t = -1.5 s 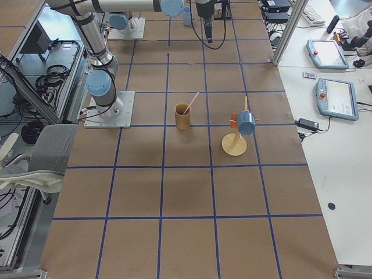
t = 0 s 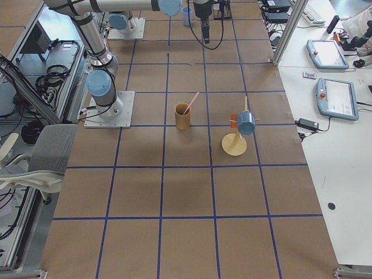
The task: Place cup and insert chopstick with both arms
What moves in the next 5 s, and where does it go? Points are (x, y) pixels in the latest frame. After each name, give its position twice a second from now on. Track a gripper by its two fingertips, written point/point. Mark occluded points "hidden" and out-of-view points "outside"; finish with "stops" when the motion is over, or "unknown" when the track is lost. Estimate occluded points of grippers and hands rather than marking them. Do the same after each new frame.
robot's left gripper: outside outside outside outside outside outside/(197, 1) (190, 6)/(191, 13) (184, 12)/(185, 19) (185, 16)/(185, 17) (191, 17)/(191, 17) (200, 32)/(201, 32)
robot's right gripper: (207, 31)/(208, 43) (201, 32)/(203, 44) (201, 33)/(203, 45) (202, 34)/(203, 46) (201, 35)/(203, 47) (201, 35)/(203, 47) (201, 35)/(203, 47) (201, 35)/(203, 47) (200, 35)/(203, 47) (195, 37)/(198, 48) (196, 50)/(200, 62)

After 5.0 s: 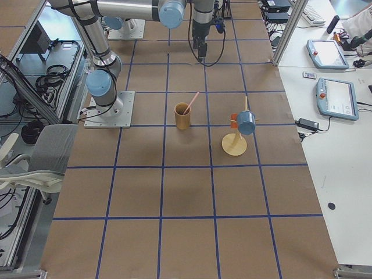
pink chopstick: (189, 106) (189, 106) (189, 106) (189, 106) (189, 106) (189, 107) (189, 107) (189, 106) (189, 106) (195, 88) (202, 63)
robot's left gripper: (200, 32)/(201, 32) (210, 46)/(210, 46) (213, 55)/(213, 55) (213, 55)/(213, 56) (218, 51)/(218, 56) (222, 29)/(222, 37) (201, 8)/(203, 16) outside/(193, 3) outside stops
robot's right gripper: (196, 50)/(200, 62) (194, 73)/(201, 85) (192, 84)/(200, 97) (193, 93)/(200, 104) (193, 98)/(199, 105) (194, 97)/(197, 104) (195, 96)/(197, 102) (196, 98)/(197, 100) (196, 99)/(196, 100) (203, 84)/(203, 85) (209, 48)/(210, 49)

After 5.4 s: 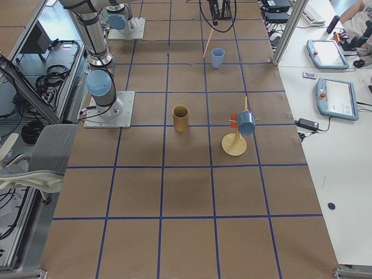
pink chopstick: (208, 42) (215, 40) (222, 37) (224, 39) (222, 44) (222, 48) (226, 51) stops
robot's right gripper: (216, 24)/(216, 25) (223, 16)/(223, 17) (228, 20)/(229, 21) (227, 26)/(228, 27) (227, 32)/(227, 33) (224, 36)/(224, 37) (225, 29)/(227, 36) (224, 28)/(227, 39) (211, 56)/(215, 66) (208, 58)/(212, 69) (208, 41)/(212, 53)

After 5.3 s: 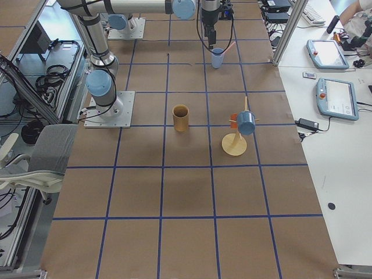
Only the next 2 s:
robot's right gripper: (207, 37)/(211, 48) (203, 33)/(206, 44) stops

